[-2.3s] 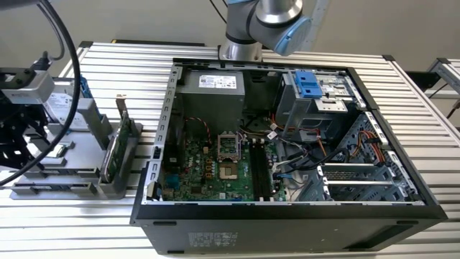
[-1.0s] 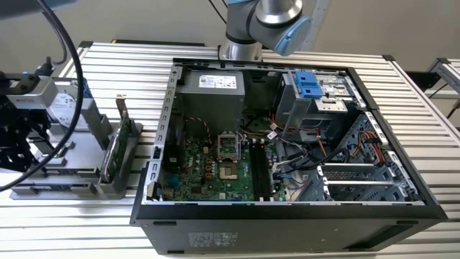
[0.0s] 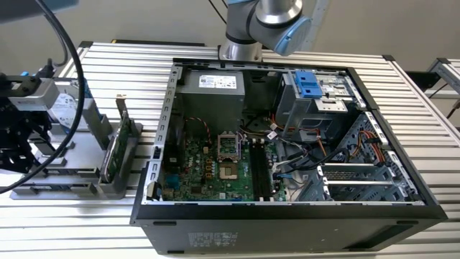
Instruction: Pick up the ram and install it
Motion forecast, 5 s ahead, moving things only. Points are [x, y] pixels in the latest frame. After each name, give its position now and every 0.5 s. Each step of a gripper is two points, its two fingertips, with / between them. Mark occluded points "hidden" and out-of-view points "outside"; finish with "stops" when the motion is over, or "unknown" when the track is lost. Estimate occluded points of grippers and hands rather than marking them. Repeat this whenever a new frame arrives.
gripper: [33, 184]/[53, 143] [34, 185]/[53, 144] [36, 186]/[54, 146] [36, 189]/[55, 148] [37, 191]/[55, 150] [36, 195]/[55, 153] [37, 197]/[55, 156] [38, 199]/[56, 158] [39, 201]/[57, 159] [39, 203]/[57, 161] [41, 204]/[58, 163]

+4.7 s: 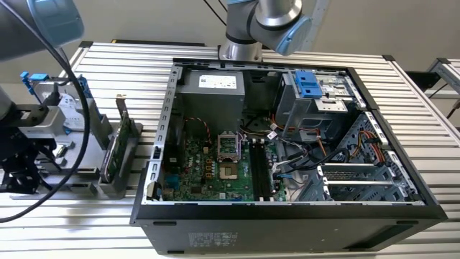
gripper: [40, 203]/[58, 161] [42, 205]/[59, 163] [43, 206]/[60, 165] [45, 206]/[62, 165] [46, 206]/[63, 166] stops

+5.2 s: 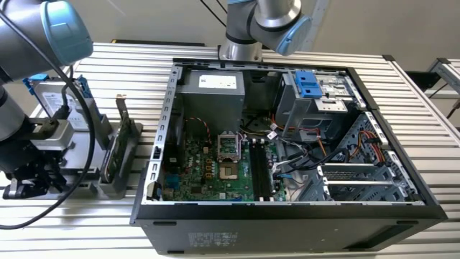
RAM stick: [54, 187] [54, 187] [54, 187] [54, 187] [54, 187] [53, 186] [51, 185] [49, 183] [48, 182] stops
gripper: [47, 208]/[65, 168] [47, 208]/[65, 168] [60, 190]/[60, 190] [60, 190]/[60, 190] [60, 190]/[60, 190] [59, 189]/[59, 189] [58, 188]/[58, 188] [56, 186]/[56, 186] [55, 185]/[55, 185] stops

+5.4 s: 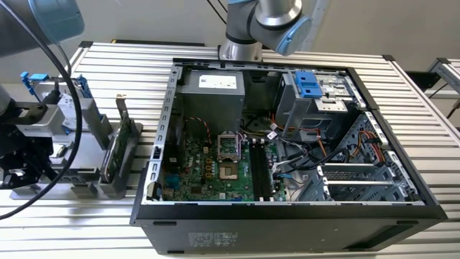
RAM stick: [46, 179] [45, 178] [44, 177] [43, 177] [42, 176] [42, 174] [41, 173] stops
gripper: [52, 182]/[52, 182] [52, 182]/[52, 182] [51, 181]/[51, 181] [49, 180]/[49, 180] [48, 179]/[48, 179] [47, 177]/[47, 177] [46, 176]/[46, 176] [45, 175]/[45, 175] stops

